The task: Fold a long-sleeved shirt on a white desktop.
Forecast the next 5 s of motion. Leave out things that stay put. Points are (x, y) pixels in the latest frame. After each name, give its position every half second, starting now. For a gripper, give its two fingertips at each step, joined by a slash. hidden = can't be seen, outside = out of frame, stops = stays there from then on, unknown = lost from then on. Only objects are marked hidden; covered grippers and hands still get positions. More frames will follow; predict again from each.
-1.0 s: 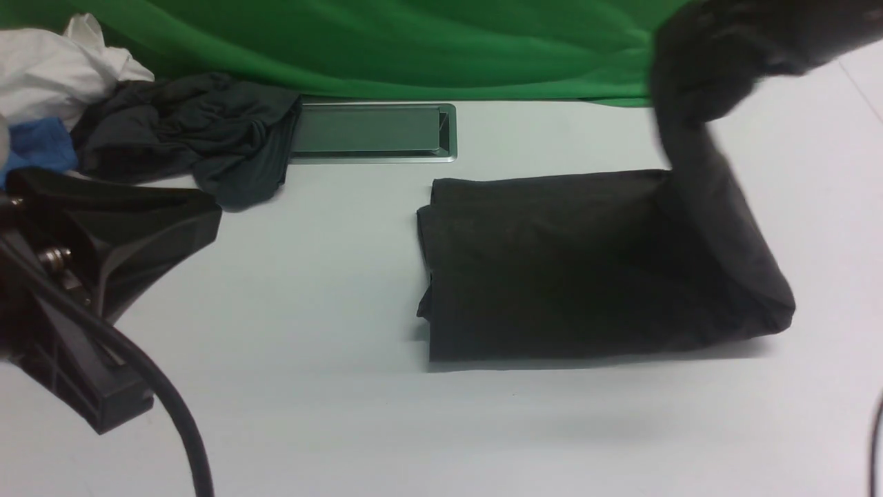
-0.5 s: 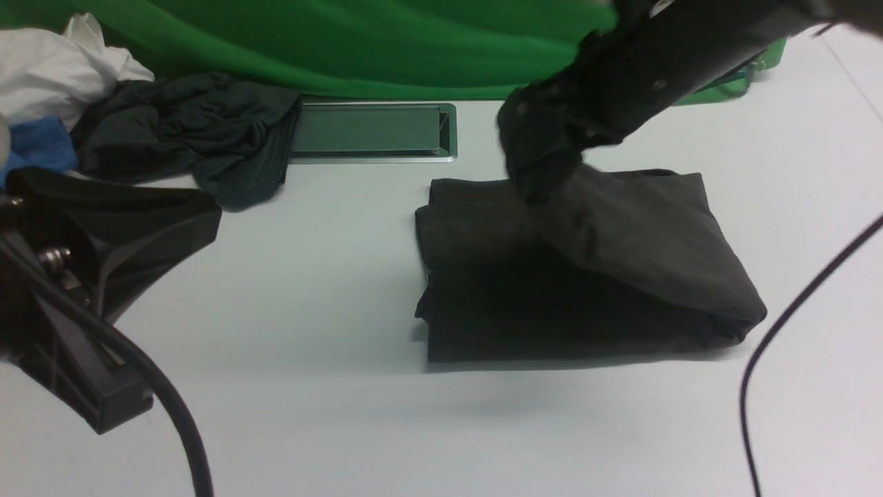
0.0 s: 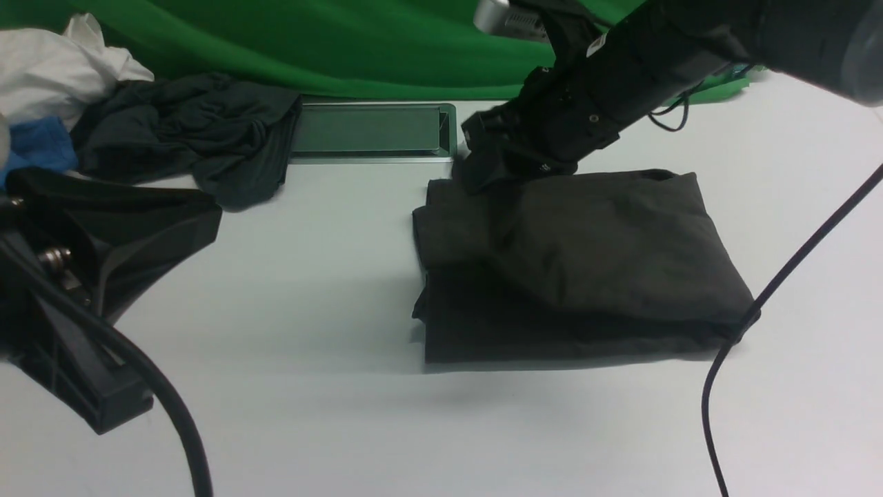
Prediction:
robot's left gripper: (198, 214)/(201, 216) (267, 198)/(269, 199) (441, 209)/(442, 210) (432, 323)/(433, 324) (402, 134)/(403, 135) (124, 229)/(127, 231) (149, 403)/(151, 405) (161, 419)/(164, 421) stops
robot's right gripper: (464, 181)/(488, 180) (573, 131)/(591, 123) (717, 228)/(718, 228) (706, 300)/(707, 300) (749, 224)/(751, 223) outside outside outside outside stops

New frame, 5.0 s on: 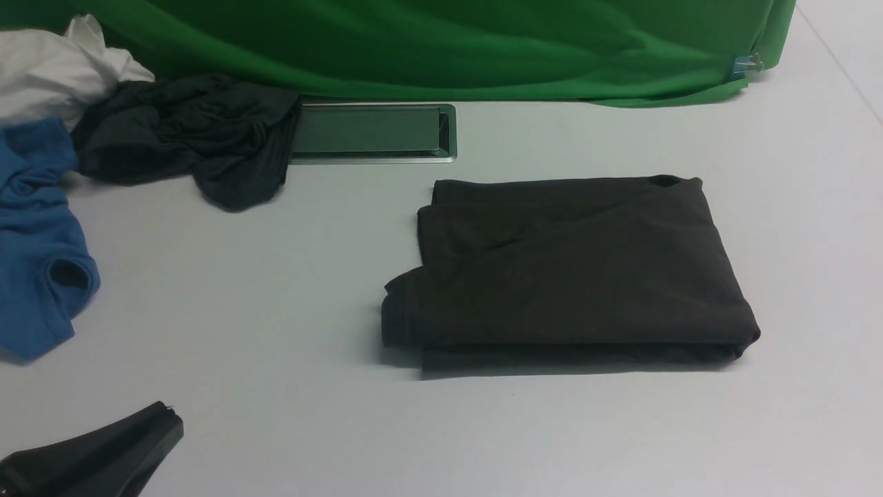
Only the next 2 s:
robot's left gripper: (163, 423)/(166, 425) (38, 362)/(41, 362) (60, 421)/(62, 421) stops

